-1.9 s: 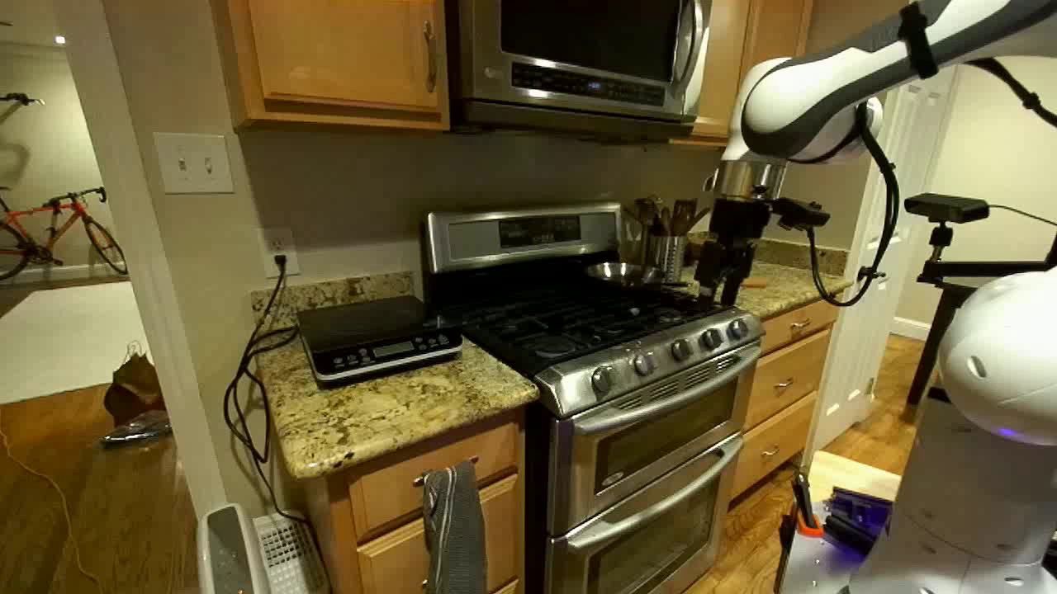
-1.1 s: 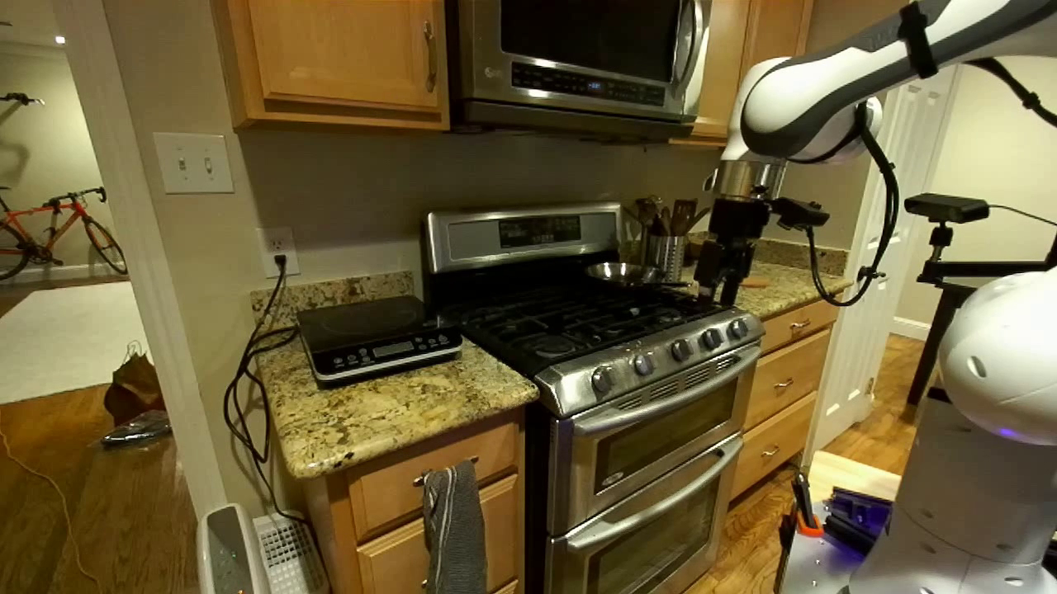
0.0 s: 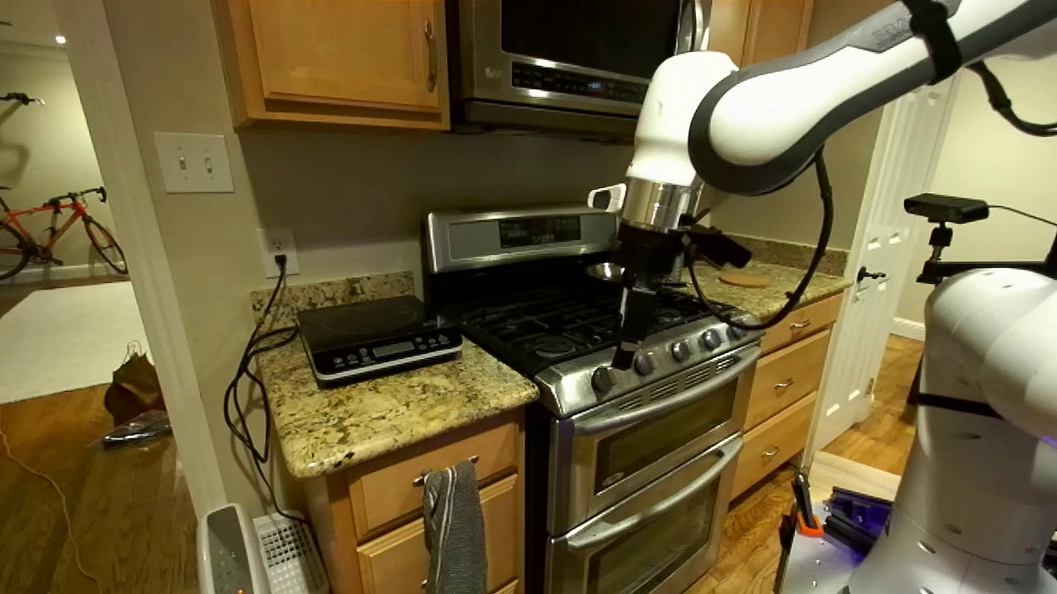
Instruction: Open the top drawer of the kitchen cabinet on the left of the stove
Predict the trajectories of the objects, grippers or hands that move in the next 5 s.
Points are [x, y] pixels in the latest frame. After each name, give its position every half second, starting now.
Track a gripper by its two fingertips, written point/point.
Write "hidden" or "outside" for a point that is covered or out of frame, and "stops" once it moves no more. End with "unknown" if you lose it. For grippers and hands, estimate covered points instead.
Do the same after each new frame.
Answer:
gripper: [618, 337]/[621, 362] [613, 338]/[617, 364] [590, 363]/[599, 395] [540, 410]/[553, 452] [515, 424]/[534, 468] [513, 427]/[533, 471] [500, 432]/[519, 478] [474, 447]/[489, 495] [469, 448]/[484, 496] [466, 437]/[481, 484] [465, 457]/[481, 503]

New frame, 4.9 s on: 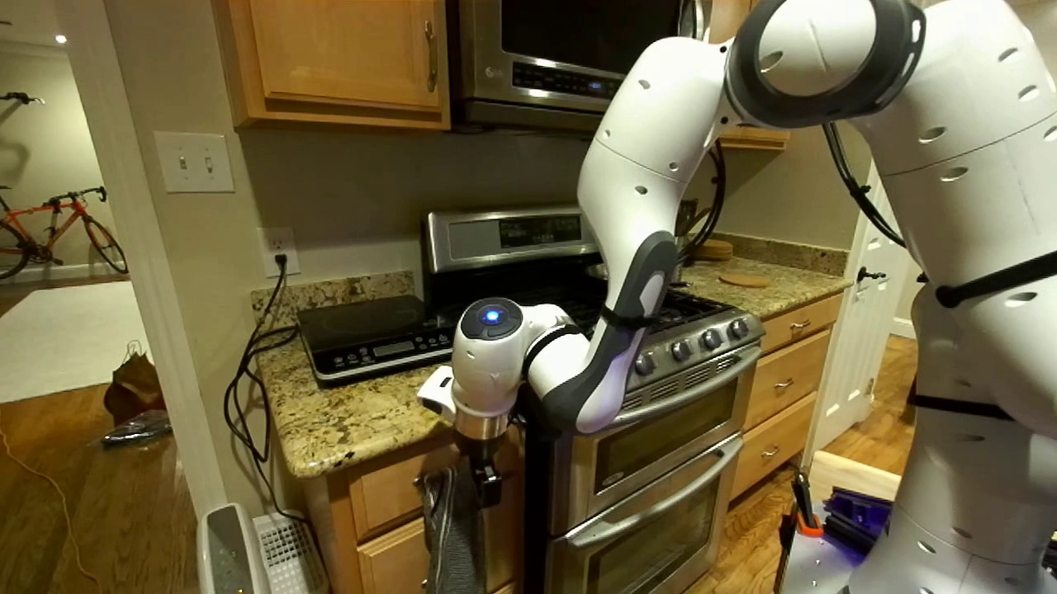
gripper: [466, 453]/[482, 499] [455, 445]/[469, 491] [455, 458]/[468, 507] [452, 464]/[466, 511] [449, 471]/[460, 503] [451, 475]/[455, 486] [451, 476]/[455, 486] [436, 520]/[439, 525] [436, 524]/[441, 533] [446, 482]/[463, 513] [447, 452]/[468, 498]

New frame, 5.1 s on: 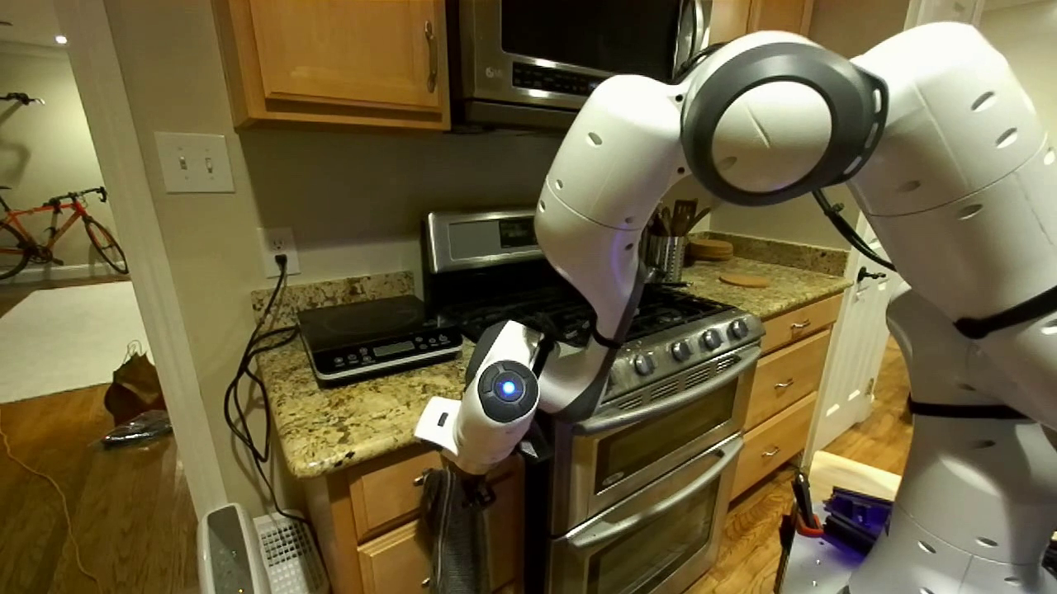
wooden drawer with metal handle: [434, 477] [434, 477] [435, 478] [437, 481] [439, 484] [439, 485] [439, 483] [441, 486] [446, 493] [455, 503] [463, 513]
gray dish towel: [456, 531] [454, 531] [455, 532] [457, 534] [459, 536] [459, 536] [459, 535] [460, 536] [468, 544] [490, 562] [512, 580]
gripper: [450, 458]/[468, 499] [456, 470]/[466, 493] [457, 473]/[462, 484] [458, 476]/[463, 486] [461, 481]/[467, 491] [462, 482]/[467, 492] [461, 478]/[466, 488] [461, 479]/[466, 489] [475, 498]/[480, 509] [522, 560]/[530, 572] [532, 570]/outside

